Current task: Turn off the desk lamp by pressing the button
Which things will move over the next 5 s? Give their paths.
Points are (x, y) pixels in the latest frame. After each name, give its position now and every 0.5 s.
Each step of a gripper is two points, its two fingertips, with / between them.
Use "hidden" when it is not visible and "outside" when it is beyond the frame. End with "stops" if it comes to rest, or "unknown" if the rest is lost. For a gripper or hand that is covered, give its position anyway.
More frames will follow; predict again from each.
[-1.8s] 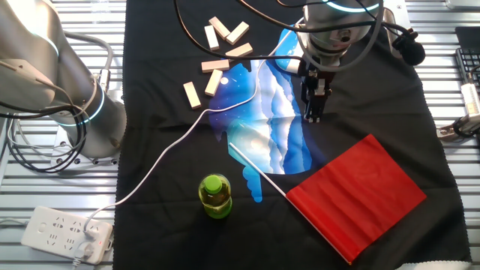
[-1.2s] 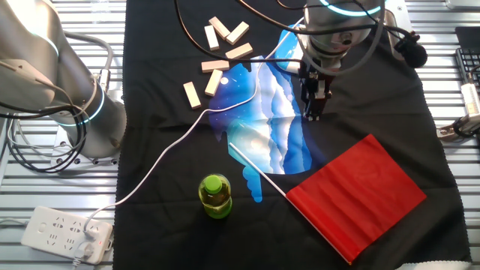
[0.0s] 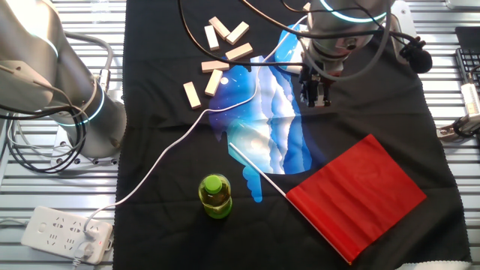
gripper: (305, 99)/(305, 99) (304, 95)/(304, 95) (304, 90)/(304, 90) (304, 85)/(304, 85) (306, 82)/(306, 82) (308, 78)/(308, 78) (310, 77)/(310, 77) (312, 73)/(312, 73) stops

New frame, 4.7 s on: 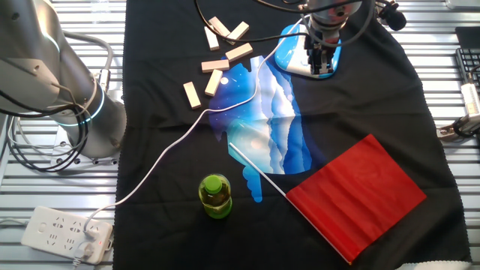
gripper: (314, 73)/(314, 73) (314, 73)/(314, 73) (314, 73)/(314, 73) (314, 73)/(314, 73) (314, 73)/(314, 73) (318, 71)/(318, 71) (319, 64)/(319, 64) (315, 56)/(315, 56) (313, 53)/(313, 53) stops

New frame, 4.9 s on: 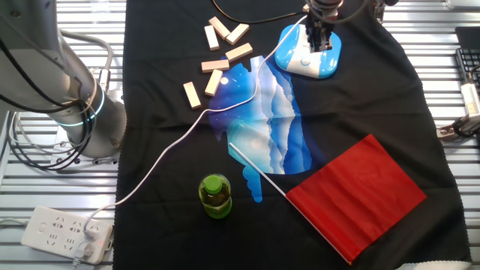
gripper: (312, 52)/(312, 52) (313, 54)/(313, 54) (311, 56)/(311, 56) (310, 58)/(310, 58) (308, 59)/(308, 59) (307, 60)/(307, 60) stops

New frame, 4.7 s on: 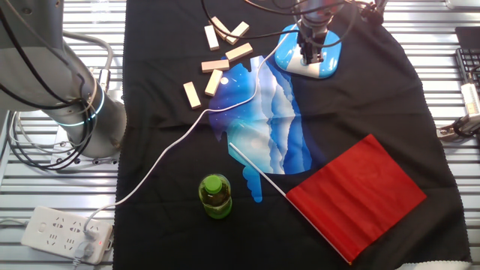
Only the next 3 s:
gripper: (306, 62)/(306, 62) (306, 63)/(306, 63) (306, 63)/(306, 63) (306, 61)/(306, 61) (308, 59)/(308, 59) (315, 60)/(315, 60) (331, 69)/(331, 69)

